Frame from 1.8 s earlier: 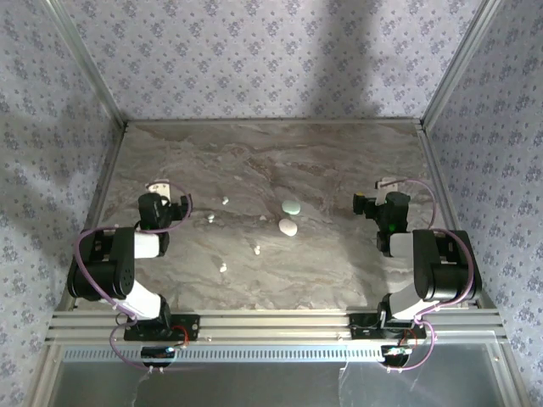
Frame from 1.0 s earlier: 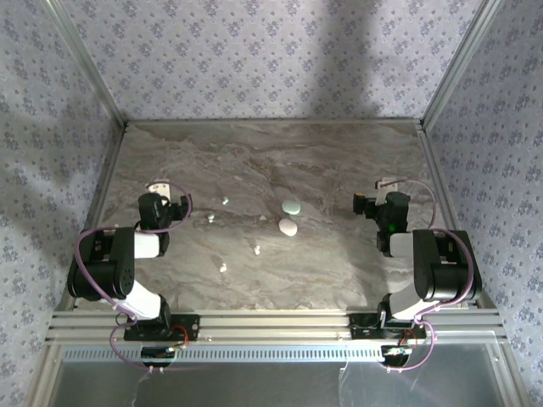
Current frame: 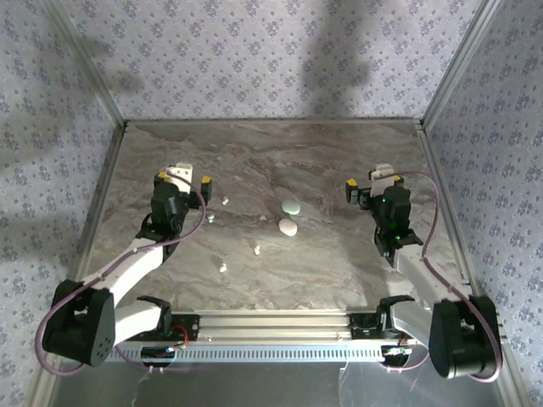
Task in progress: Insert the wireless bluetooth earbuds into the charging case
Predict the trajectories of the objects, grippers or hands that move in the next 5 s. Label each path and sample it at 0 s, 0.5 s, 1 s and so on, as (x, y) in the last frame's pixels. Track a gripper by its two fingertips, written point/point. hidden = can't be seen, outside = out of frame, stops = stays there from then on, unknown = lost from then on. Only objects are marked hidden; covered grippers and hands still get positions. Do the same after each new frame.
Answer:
robot's left gripper: (171, 174)/(203, 178) (211, 185)/(240, 192) (204, 201)/(234, 204) (189, 209)/(217, 205) (189, 208)/(216, 204) (190, 208)/(217, 204) (192, 208)/(218, 205) (193, 209)/(219, 206) (193, 209)/(219, 206) (193, 209)/(219, 206) (208, 214)/(231, 210)
robot's right gripper: (353, 180)/(385, 176) (361, 177)/(392, 185) (319, 205)/(345, 207) (293, 221)/(313, 217) (277, 228)/(297, 220) (277, 234)/(295, 226) (278, 230)/(294, 222) (281, 231)/(293, 225) (280, 231)/(293, 225) (281, 231)/(291, 226) (279, 222)/(288, 220)

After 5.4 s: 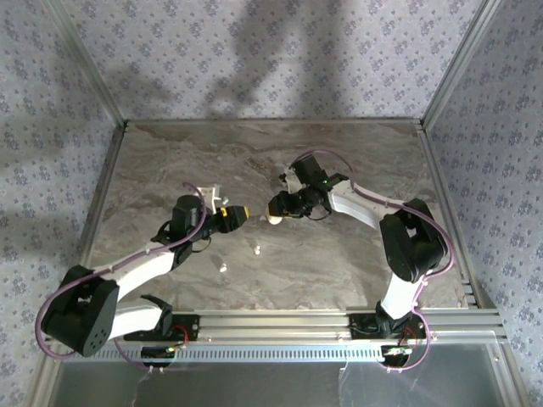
robot's left gripper: (235, 211)/(247, 210) (249, 214)/(256, 213) (252, 214)/(259, 212) (252, 214)/(259, 212) (246, 213)/(254, 211) (252, 210)/(261, 209) (256, 213)/(265, 213) (253, 213)/(263, 212) (250, 215)/(260, 213) (254, 212)/(264, 211) (256, 212)/(266, 212)

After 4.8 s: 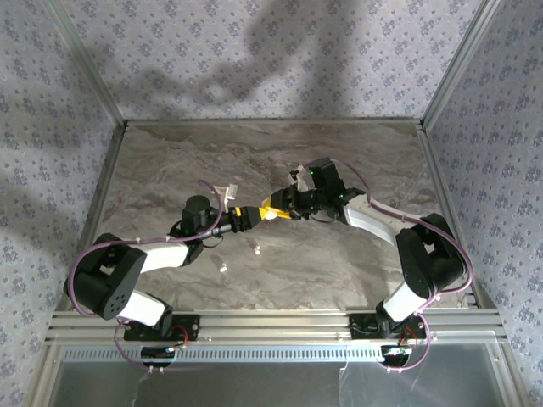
white charging case: (271, 211) (270, 210) (268, 215) (268, 220) (272, 226) (279, 237) stops
robot's left gripper: (256, 212)/(265, 211) (256, 213)/(266, 212) (252, 213)/(262, 211) (251, 215)/(262, 212) (250, 217)/(262, 213) (243, 215)/(256, 211) (252, 218)/(260, 216) (264, 221)/(269, 219) (270, 224)/(272, 224) (280, 230)/(280, 230) (281, 231)/(282, 231)
robot's right gripper: (267, 206)/(272, 210) (266, 205)/(271, 210) (266, 210)/(271, 215) (266, 211)/(271, 215) (271, 216)/(276, 220) (279, 229)/(284, 233) (281, 231)/(285, 235) (281, 228)/(286, 233) (281, 228)/(286, 233) (280, 227)/(287, 234) (280, 223)/(291, 234)

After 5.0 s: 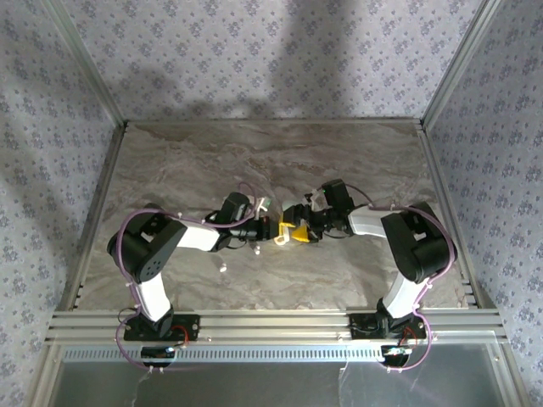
robot's left gripper: (281, 231)/(282, 231) (279, 230)/(283, 230) (239, 208)/(259, 207) (227, 210)/(248, 207) (227, 211)/(248, 207) (231, 215)/(253, 213) (195, 211)/(220, 204) stops
robot's right gripper: (280, 223)/(291, 234) (287, 222)/(302, 233) (286, 234)/(310, 235) (288, 243)/(311, 238) (295, 237)/(319, 233) (287, 235)/(310, 231) (256, 252)/(273, 245) (243, 246)/(260, 240) (243, 252)/(259, 245) (238, 256)/(254, 249) (233, 257)/(248, 250)

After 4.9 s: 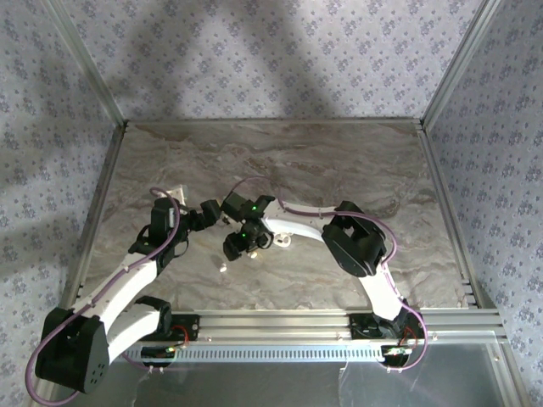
white earbud: (253, 254) (253, 256) (253, 258) (253, 259) (253, 259) (253, 259) (253, 259) (254, 259) (257, 257) (268, 253) (289, 246)
robot's left gripper: (191, 212)/(215, 204) (191, 212)/(215, 204) (191, 212)/(215, 204) (199, 215)/(222, 207) (203, 217)/(226, 210) (203, 217)/(227, 210) (203, 217)/(227, 210) (204, 217)/(227, 210) (205, 217)/(228, 211) (229, 219)/(240, 218) (259, 227)/(262, 227)
robot's right gripper: (233, 257)/(248, 249) (231, 261)/(246, 253) (236, 260)/(251, 253) (250, 257)/(262, 255) (251, 252)/(259, 252) (252, 255)/(259, 256) (251, 255)/(258, 256) (252, 255)/(257, 256) (253, 256)/(256, 256) (263, 245)/(267, 245) (289, 239)/(293, 240)

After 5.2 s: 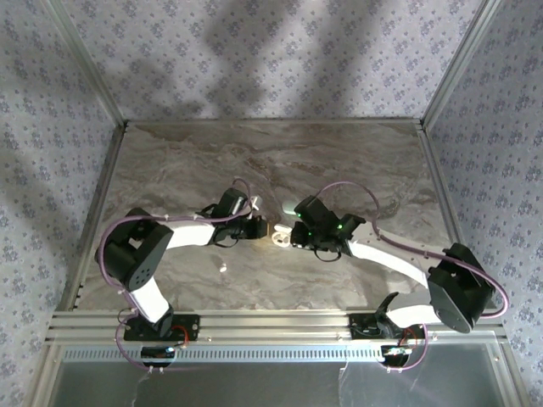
robot's left gripper: (266, 230)/(268, 230) (272, 236)/(274, 236) (280, 241)/(281, 241) (272, 231)/(274, 231) (248, 221)/(260, 221) (247, 221)/(260, 221) (247, 221)/(260, 221) (247, 221)/(261, 221) (241, 218)/(263, 219) (218, 212)/(244, 209) (209, 209)/(236, 208)
robot's right gripper: (295, 239)/(298, 239) (298, 238)/(302, 239) (299, 237)/(303, 238) (296, 239)/(300, 240) (289, 236)/(293, 236) (289, 238)/(293, 238) (287, 237)/(292, 238) (285, 237)/(293, 238) (281, 234)/(292, 235) (281, 235)/(304, 235) (292, 232)/(311, 232)

